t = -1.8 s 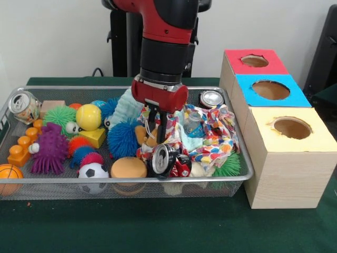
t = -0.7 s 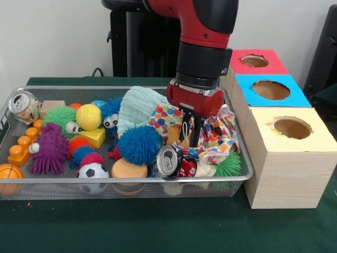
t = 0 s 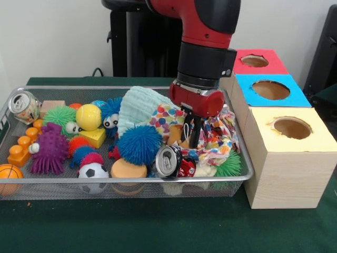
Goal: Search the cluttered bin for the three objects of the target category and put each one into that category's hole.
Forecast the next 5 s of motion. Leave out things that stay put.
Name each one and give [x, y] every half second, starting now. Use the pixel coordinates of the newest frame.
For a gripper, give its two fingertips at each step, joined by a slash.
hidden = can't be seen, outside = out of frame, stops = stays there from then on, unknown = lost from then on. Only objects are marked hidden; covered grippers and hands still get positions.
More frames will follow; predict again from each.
small brown teddy bear: [180, 137] [195, 128] [202, 126] stops
polka-dot crumpled paper: [172, 126] [165, 128] [164, 128] stops
blue spiky ball: [140, 145] [128, 144] [126, 143] stops
crushed black and red can: [175, 162] [168, 163] [166, 163] stops
gripper: [186, 145]/[184, 144] [211, 133]/[211, 133] [252, 108]/[252, 108] [256, 84]/[256, 84] [212, 77]/[212, 77] [170, 91]/[154, 85] [150, 96]/[135, 91] [141, 98]/[124, 93] [137, 93]/[120, 89] [146, 83]/[128, 80] [160, 81]/[141, 79]

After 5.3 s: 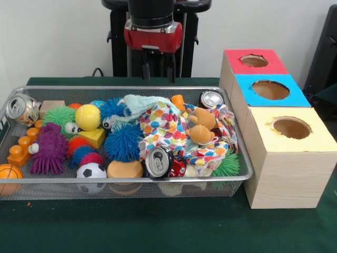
small brown teddy bear: [201, 126] [201, 126] [201, 126] [201, 126] [201, 126] [201, 126] [205, 127] [207, 128] [199, 128] [187, 126] [174, 117]
polka-dot crumpled paper: [162, 129] [162, 129] [162, 129] [162, 129] [162, 129] [162, 129] [163, 129] [163, 129] [161, 129] [156, 130] [146, 131]
mint green cloth: [146, 111] [146, 111] [146, 111] [146, 111] [146, 111] [146, 111] [146, 111] [146, 111] [146, 111] [147, 113] [151, 117]
gripper: [166, 82]/[147, 80] [173, 86]/[154, 84] [177, 91]/[159, 90] [189, 99]/[169, 98] [192, 105]/[172, 105] [205, 113]/[185, 113] [218, 118]/[198, 118] [221, 123]/[202, 123] [210, 126]/[195, 125] [194, 127]/[193, 127] [178, 117]/[177, 117]

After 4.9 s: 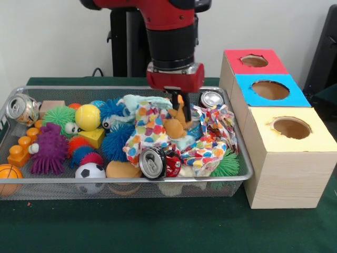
small brown teddy bear: [177, 122] [167, 98] [185, 83] [218, 69] [230, 58] [229, 53] [231, 40] [236, 19] [243, 17] [247, 25] [246, 34]
gripper: [183, 122]/[182, 122] [168, 97]/[168, 97] [188, 79]/[187, 79] [226, 68]/[226, 68] [236, 53]/[236, 53] [235, 52]/[234, 52] [235, 37]/[235, 37] [242, 13]/[241, 13] [249, 12]/[249, 12] [252, 21]/[252, 21] [251, 30]/[251, 30]

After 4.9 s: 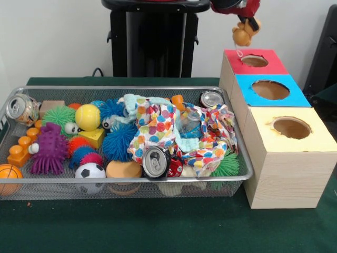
small brown teddy bear: [246, 33] [245, 37] [254, 37] [259, 36] [259, 44] [259, 59] hidden hidden hidden hidden hidden
gripper: [251, 30]/[251, 30] [251, 35]/[251, 35] [260, 34]/[260, 34] [265, 33]/[264, 33] [266, 39]/[265, 39] [273, 41]/[258, 40] [272, 41]/[258, 40] [250, 47]/[235, 46] [226, 59]/[209, 58] [199, 71]/[182, 68] [177, 80]/[159, 77]

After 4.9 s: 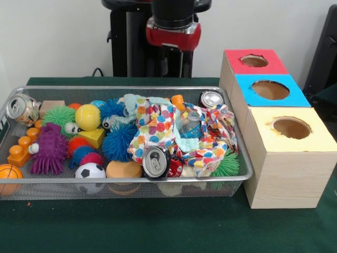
polka-dot crumpled paper: [153, 129] [153, 129] [153, 129] [153, 129] [153, 129] [153, 129] [160, 129] [159, 129] [148, 132] [129, 131] [116, 130]
mint green cloth: [154, 119] [154, 119] [154, 119] [154, 119] [154, 119] [154, 119] [154, 119] [153, 118] [146, 117] [134, 118] [125, 116]
blue spiky ball: [121, 143] [121, 143] [121, 143] [121, 143] [121, 143] [121, 143] [122, 143] [121, 143] [114, 144] [99, 147] [91, 148]
crushed black and red can: [162, 163] [162, 163] [162, 163] [162, 163] [162, 163] [162, 163] [162, 163] [160, 163] [157, 163] [151, 166] [145, 168]
small soccer ball: [90, 178] [90, 178] [90, 178] [90, 178] [90, 178] [90, 178] [90, 178] [90, 178] [88, 178] [81, 178] [75, 178]
gripper: [185, 76]/[167, 73] [159, 87]/[142, 83] [137, 100]/[120, 96] [133, 109]/[116, 104] [137, 113]/[120, 108] [162, 119]/[143, 115] [184, 127]/[166, 123] [177, 131]/[160, 127] [166, 136]/[148, 131] [136, 136]/[136, 136] [123, 135]/[123, 135]

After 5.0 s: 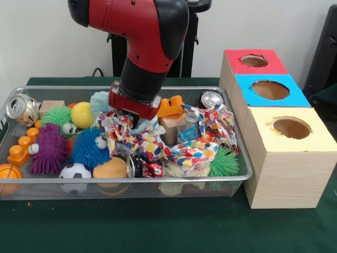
polka-dot crumpled paper: [116, 130] [108, 129] [80, 123] [57, 118] [49, 116] [39, 113] [28, 108] [16, 104] [13, 104] [29, 100] [41, 98]
mint green cloth: [125, 116] [121, 116] [112, 119] [90, 121] [81, 121] [73, 119] [65, 118] [60, 116] [58, 114] [65, 116] [71, 117]
blue spiky ball: [91, 148] [86, 149] [74, 149] [67, 148] stops
crushed black and red can: [145, 168] [140, 171] [136, 172] stops
small soccer ball: [75, 178] [72, 178] [68, 178] [67, 178] [64, 179] stops
gripper: [123, 135]/[123, 135] [114, 135]/[114, 135] [91, 133]/[91, 133] [67, 125]/[67, 125] [58, 123]/[58, 123] [51, 121]/[51, 121] [40, 117]/[40, 117] [40, 118]/[23, 111] [37, 118]/[20, 110] [54, 117]/[38, 110] [70, 117]/[56, 110]

